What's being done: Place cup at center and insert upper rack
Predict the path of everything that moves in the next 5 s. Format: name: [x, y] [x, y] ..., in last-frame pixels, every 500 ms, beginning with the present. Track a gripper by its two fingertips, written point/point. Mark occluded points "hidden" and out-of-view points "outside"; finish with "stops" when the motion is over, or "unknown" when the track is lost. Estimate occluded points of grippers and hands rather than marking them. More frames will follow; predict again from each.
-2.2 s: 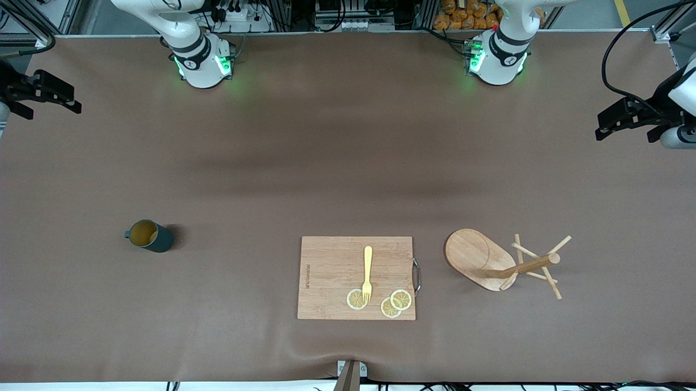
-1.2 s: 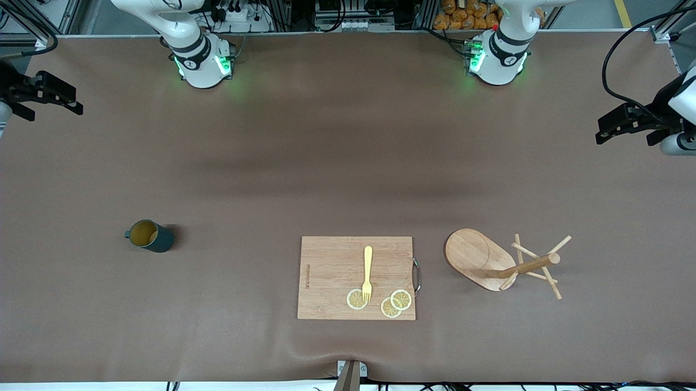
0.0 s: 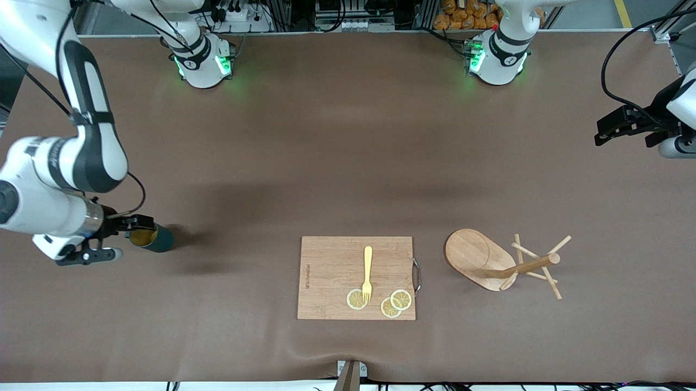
dark teal cup: [150, 236] [150, 236] [150, 236] [157, 240] [187, 241] [256, 217] [315, 183] [337, 168] stops
robot's left gripper: [598, 142]/[644, 143] [595, 145]/[641, 146] [595, 145]/[641, 146] [595, 145]/[642, 146] [596, 145]/[642, 146] [601, 145]/[647, 145] [602, 145]/[647, 145] [600, 145]/[646, 145] [598, 147]/[643, 147] [578, 148]/[623, 145] [549, 146]/[592, 139]
robot's right gripper: [116, 231]/[149, 227] [138, 236]/[168, 233] [151, 236]/[168, 234] [158, 238]/[160, 237] [193, 238]/[194, 238] [270, 207]/[272, 207] [327, 167]/[328, 167] [350, 157]/[352, 157] [351, 165]/[353, 165] [350, 166]/[365, 167] [332, 168]/[362, 170]

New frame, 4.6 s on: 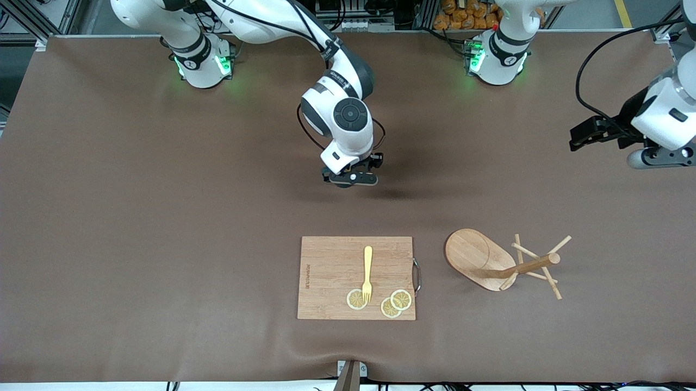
robot's left gripper: [572, 147]/[617, 145] [539, 145]/[582, 137] [487, 157]/[527, 147] [425, 163]/[463, 152] [364, 166]/[401, 156] [319, 159]/[354, 149] [292, 169]/[326, 162] [283, 166]/[316, 161] [288, 166]/[317, 161] [295, 166]/[319, 160] [300, 167]/[321, 160]
robot's right gripper: [349, 167]/[368, 168] [316, 170]/[349, 170] [186, 173]/[224, 170] [95, 172]/[136, 165] [22, 162]/[69, 156] outside/[47, 113] [9, 118]/[58, 113] [35, 117]/[79, 113] [40, 117]/[83, 113] stops

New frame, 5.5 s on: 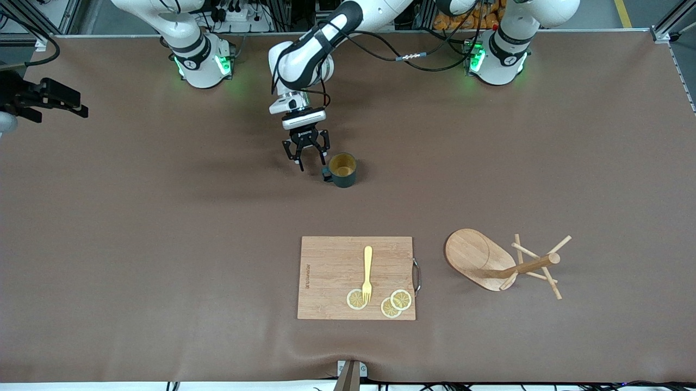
dark teal cup: [341, 171] [341, 171] [341, 171] [341, 171] [341, 173] [338, 175] [337, 175] [331, 171] [325, 168] [319, 164] [322, 174]
robot's left gripper: [303, 170]/[323, 164] [306, 173]/[324, 167] [308, 177]/[325, 172] [309, 180]/[324, 176] [313, 182]/[325, 178] [316, 182]/[323, 180] [319, 182]/[321, 182] [314, 181]/[315, 180] [307, 174]/[309, 173] [295, 173]/[296, 173] [292, 185]/[293, 185]
robot's right gripper: [42, 118]/[85, 113] [42, 118]/[85, 113] [41, 118]/[84, 113] [41, 118]/[84, 113] [41, 118]/[84, 113] [41, 118]/[84, 113] [41, 118]/[84, 113] [37, 119]/[80, 115] [26, 122]/[69, 119] [26, 122]/[69, 119] [20, 122]/[65, 120]

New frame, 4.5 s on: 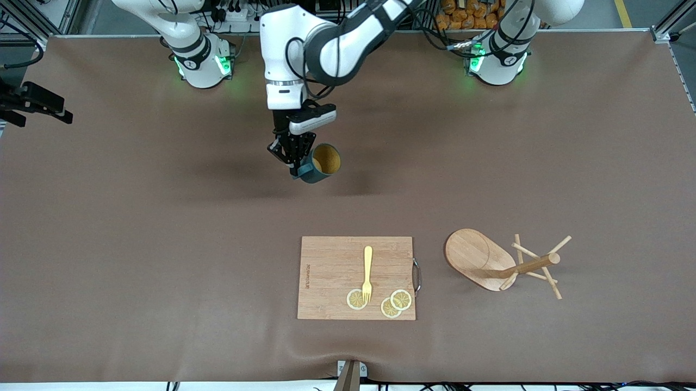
dark teal cup: [319, 164] [322, 175] [325, 186] [334, 200] [351, 211] [379, 221] [396, 229] [413, 236] [439, 231] [466, 224] [484, 226]
robot's left gripper: [294, 174]/[295, 173] [291, 186]/[292, 185] [301, 198]/[302, 197] [316, 216]/[316, 214] [341, 229]/[341, 227] [374, 243]/[373, 241] [391, 252]/[390, 250] [412, 260]/[411, 258] [430, 258]/[430, 256] [464, 243]/[464, 242] [483, 245]/[483, 243]

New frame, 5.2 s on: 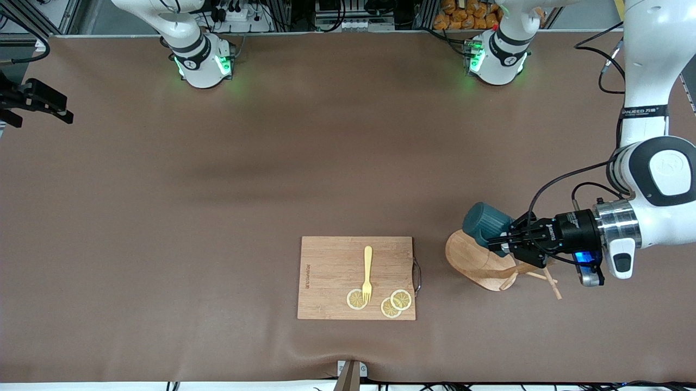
dark teal cup: [488, 227] [494, 231] [499, 234] [501, 236] [504, 236] [506, 237] [509, 238] stops
robot's left gripper: [488, 247]/[487, 245] [496, 251]/[496, 249] [501, 255]/[501, 254] [507, 258]/[506, 256] [510, 259]/[510, 257] [515, 259]/[514, 257] [518, 262]/[517, 260] stops
robot's right gripper: [22, 123]/[70, 119] [23, 123]/[71, 119] [23, 123]/[71, 119] [23, 123]/[71, 119] [23, 123]/[71, 119] [23, 123]/[71, 119] [24, 123]/[71, 119] [29, 119]/[75, 119] [31, 118]/[76, 118] stops

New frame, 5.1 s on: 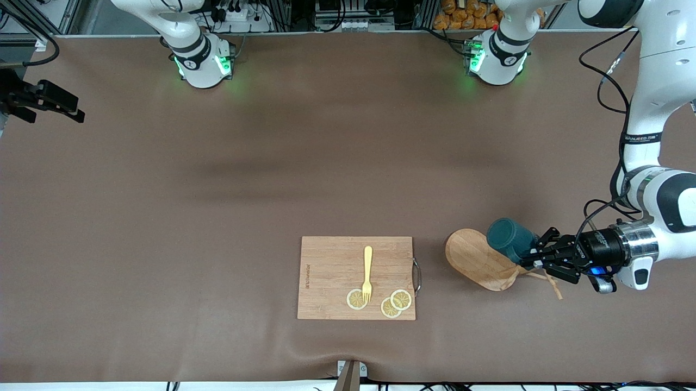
robot's left gripper: [521, 263]/[520, 261] [523, 264]/[522, 262] [525, 265]/[524, 263] [526, 266]/[525, 264] [528, 271]/[524, 261] [529, 274]/[522, 258] [531, 277]/[521, 255] [539, 280]/[524, 244] [553, 270]/[536, 231] [577, 241]/[561, 203] [595, 204]/[586, 172]
robot's right gripper: [36, 118]/[81, 118] [36, 118]/[81, 118] [36, 118]/[81, 118] [36, 118]/[81, 118] [36, 118]/[81, 118] [36, 118]/[81, 118] [36, 118]/[81, 118] [37, 118]/[81, 118] [37, 119]/[82, 118] [34, 118]/[79, 118] [22, 110]/[66, 112]

